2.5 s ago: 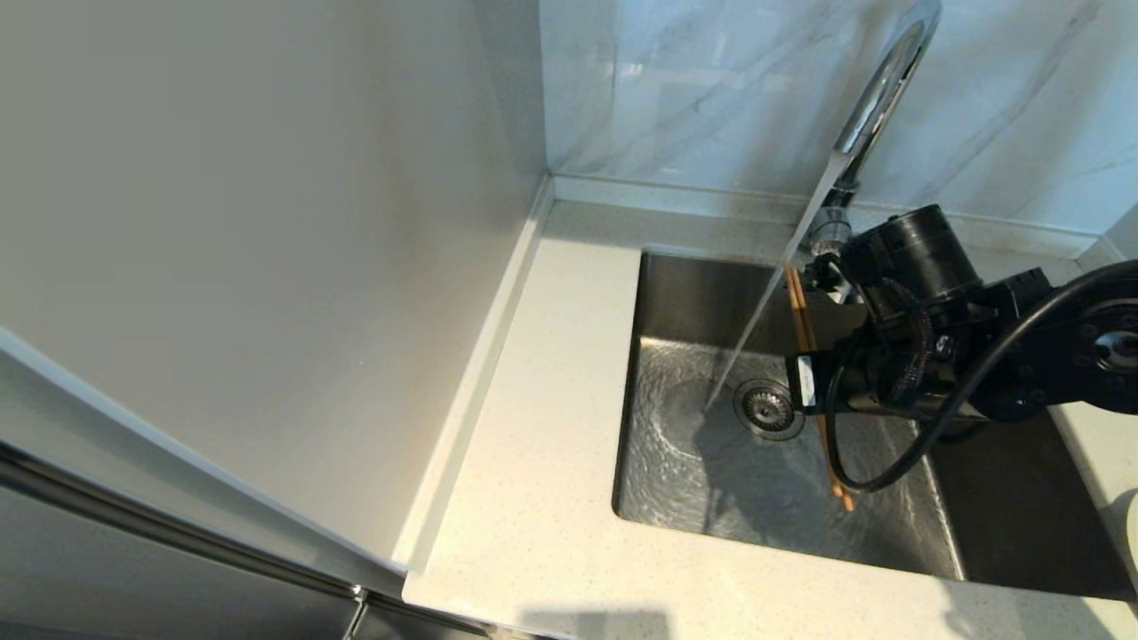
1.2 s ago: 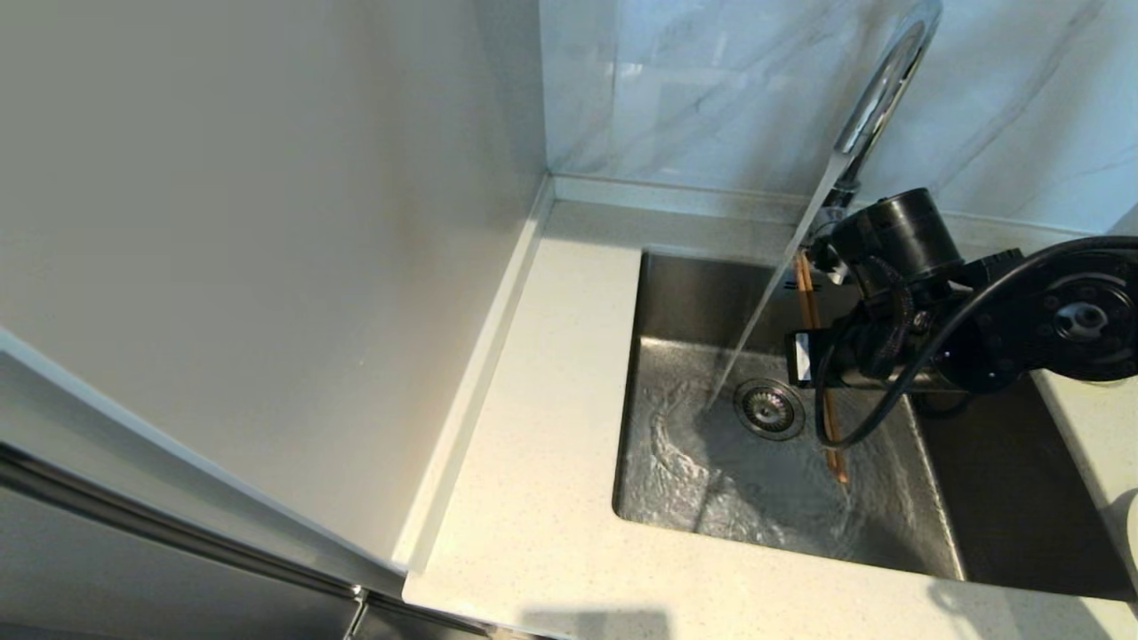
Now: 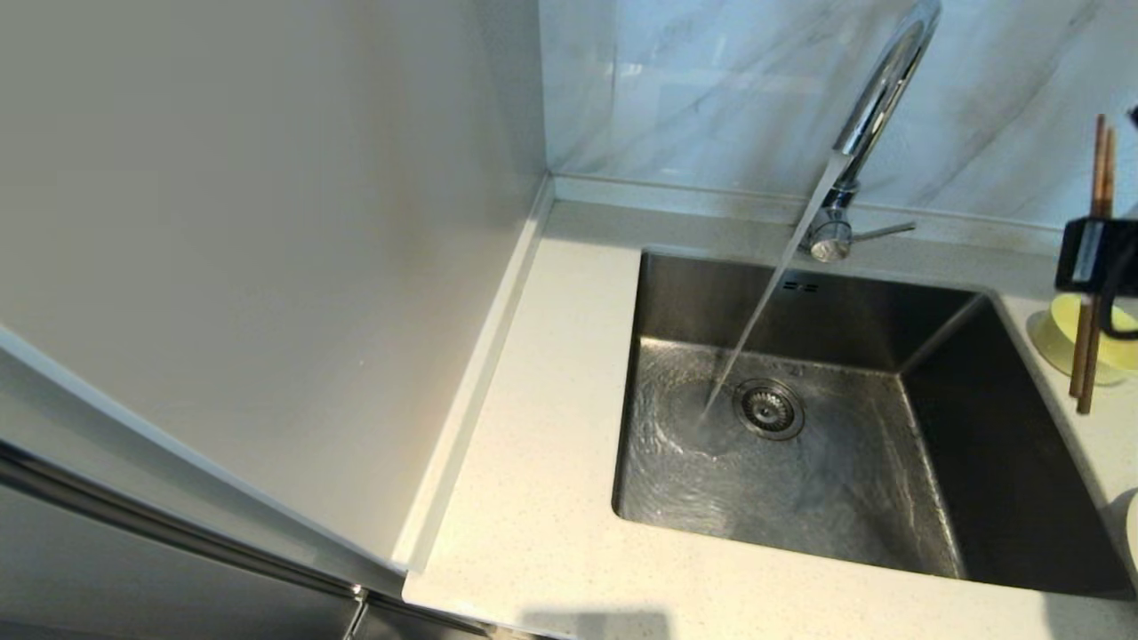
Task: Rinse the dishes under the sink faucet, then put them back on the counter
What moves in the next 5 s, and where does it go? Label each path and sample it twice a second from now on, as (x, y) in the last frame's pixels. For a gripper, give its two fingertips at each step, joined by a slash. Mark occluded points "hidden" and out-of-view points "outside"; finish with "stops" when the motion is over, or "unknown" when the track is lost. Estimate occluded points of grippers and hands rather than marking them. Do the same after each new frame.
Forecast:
brown wooden chopsticks: (1095, 265) (1088, 453) hidden hidden hidden (1125, 270) (1117, 291) (1110, 309) (1106, 315) (1102, 322) (1099, 325)
robot's right gripper: (1077, 276)/(1095, 278) (1083, 433)/(1100, 432) outside outside outside (1136, 317)/outside (1121, 327)/(1135, 324) (1116, 331)/(1129, 328) (1113, 334)/(1129, 330) (1086, 339)/outside (1104, 320)/outside

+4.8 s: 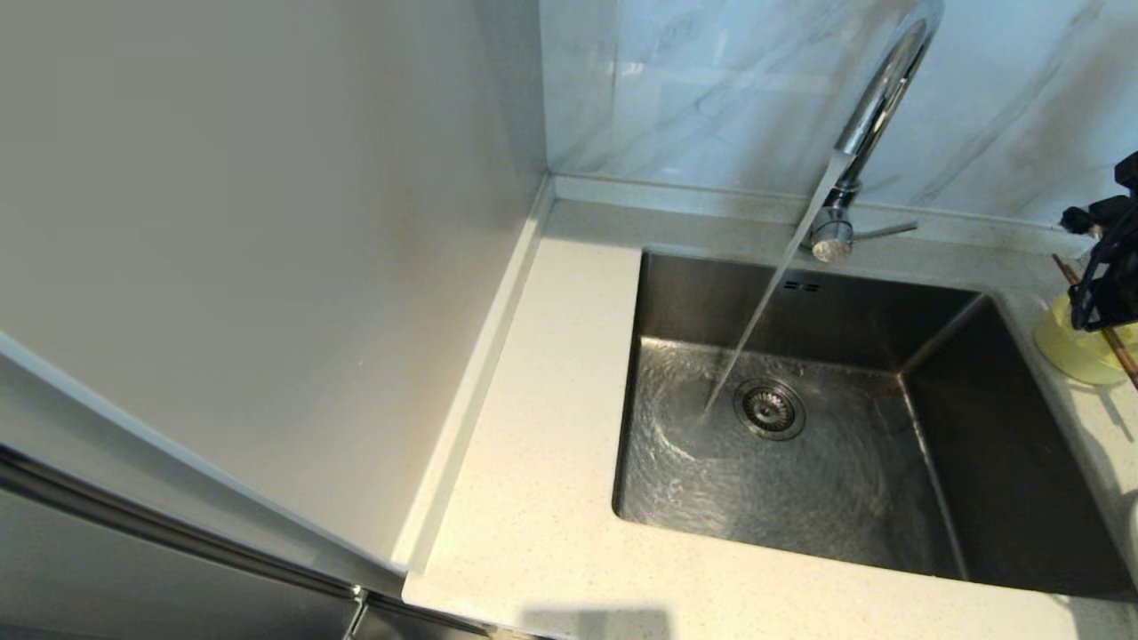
white plate: (1134, 533) (1134, 533) (1134, 533) (1134, 533) (1134, 533) hidden hidden hidden hidden (1109, 555) (1041, 509)
robot's right gripper: (1089, 332)/outside (1118, 317)/outside outside (1127, 499)/outside (1119, 528)/outside (1109, 557)/outside outside outside outside (1103, 617)/(1106, 617) (1005, 535)/(1007, 534)

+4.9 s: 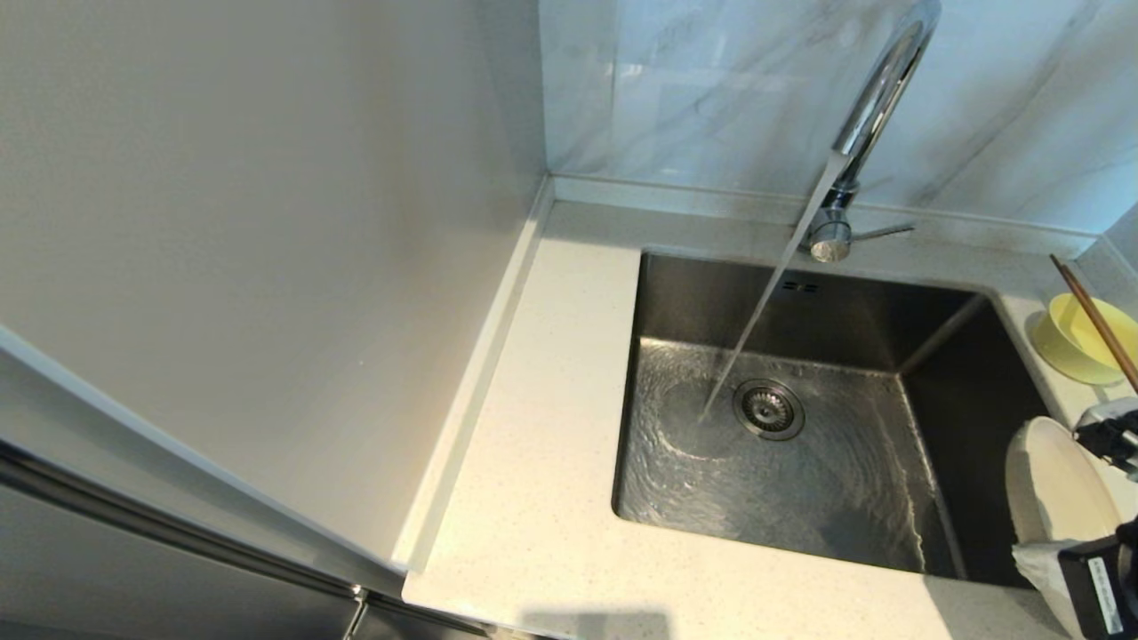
white plate: (1069, 524) (965, 468) (882, 423) (807, 376) (791, 347) (801, 331) (813, 333) (806, 335) (806, 343) (809, 359) (811, 325)
robot's right gripper: (1035, 559)/(1037, 558) (939, 498)/(941, 497) (856, 446)/(858, 445) (778, 397)/(780, 397) (740, 373)/(742, 372) (754, 358)/(755, 357) (788, 339)/(790, 339) (770, 314)/(772, 315) (775, 320)/(777, 321) (777, 383)/(779, 382) (757, 344)/(759, 343)

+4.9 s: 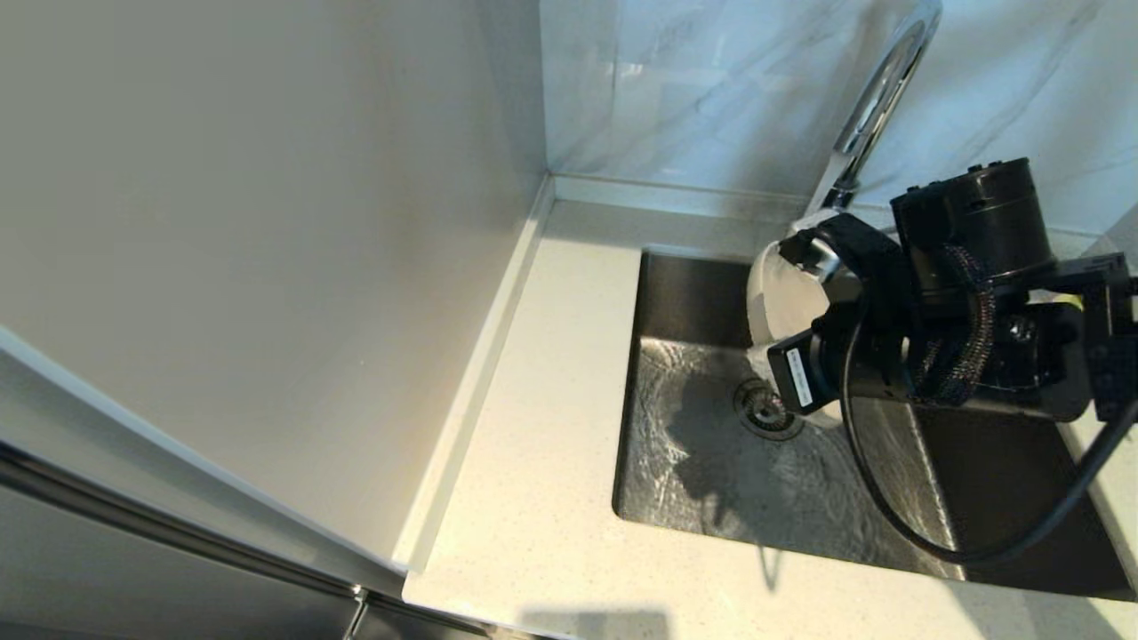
white plate: (804, 322) (831, 333) (858, 344) (890, 333) (929, 275) (957, 261) (965, 334) (1058, 217) hidden hidden hidden
robot's right gripper: (761, 356)/(763, 355) (759, 349)/(761, 348) (817, 389)/(819, 388) (939, 242)/(939, 245) (938, 309)/(937, 311) (1111, 2)/(1110, 6) (1007, 247)/(1007, 250) outside outside outside outside

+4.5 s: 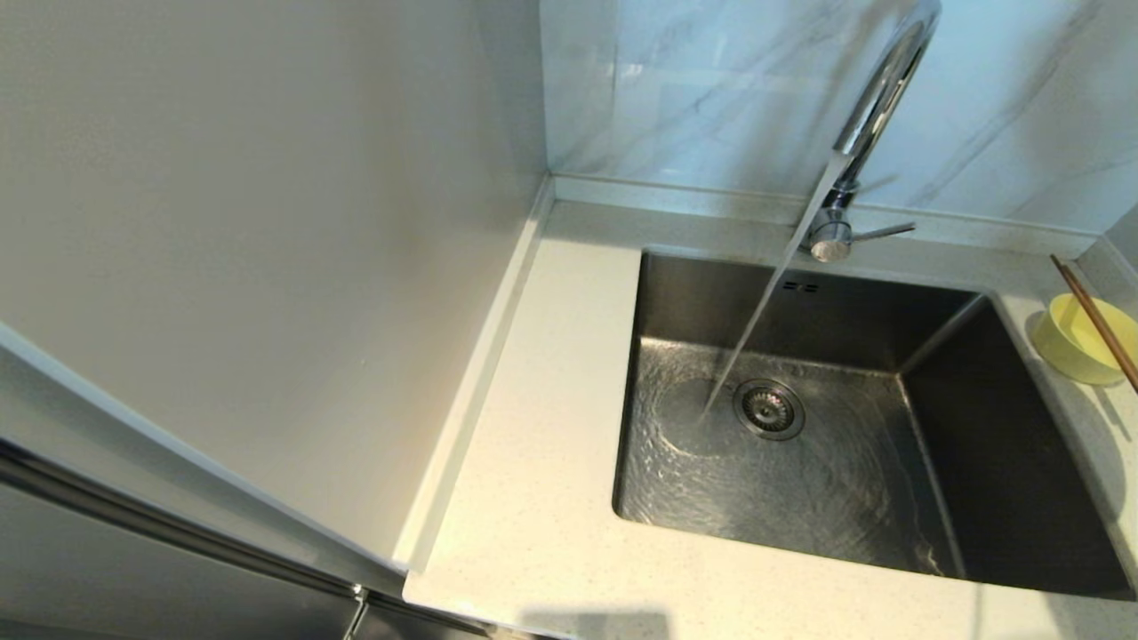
white plate: hidden hidden hidden (1131, 517) (1132, 536) (1126, 548) stops
robot's right gripper: outside (1057, 532)/(1058, 530) outside outside outside outside (1131, 545)/outside (1128, 452)/outside (1112, 476)/outside outside (1018, 342)/(1021, 343)

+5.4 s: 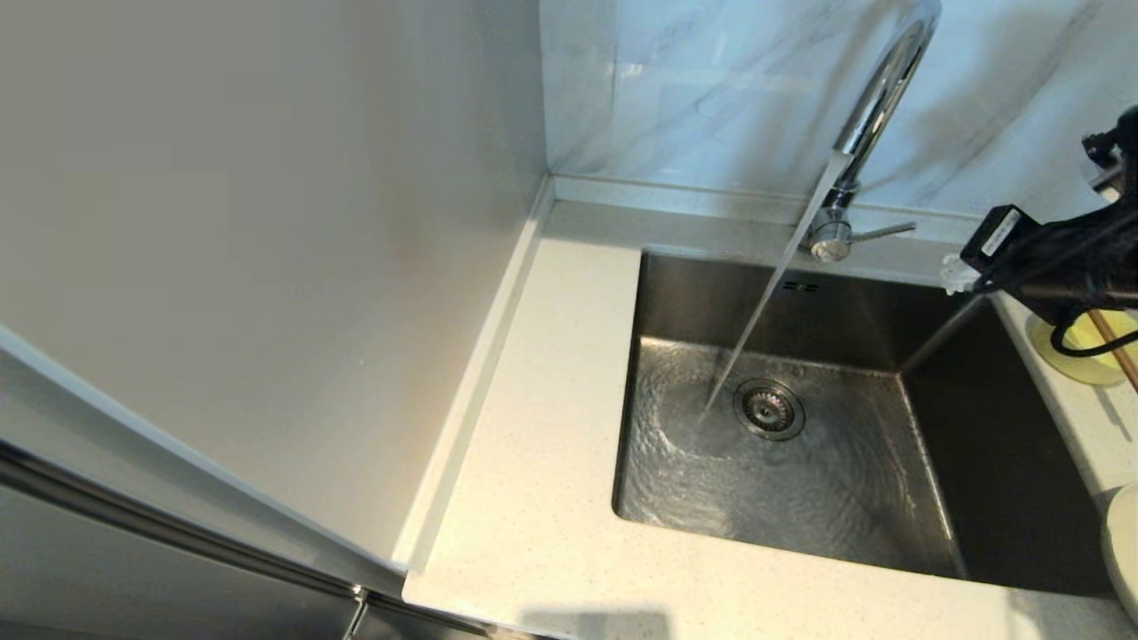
robot's right gripper: (954, 275)/(956, 276) (923, 281)/(925, 282) (913, 265)/(915, 266) (908, 243)/(909, 244) (908, 227)/(909, 229) (914, 215)/(915, 216) (968, 274)/(970, 275) outside outside stops

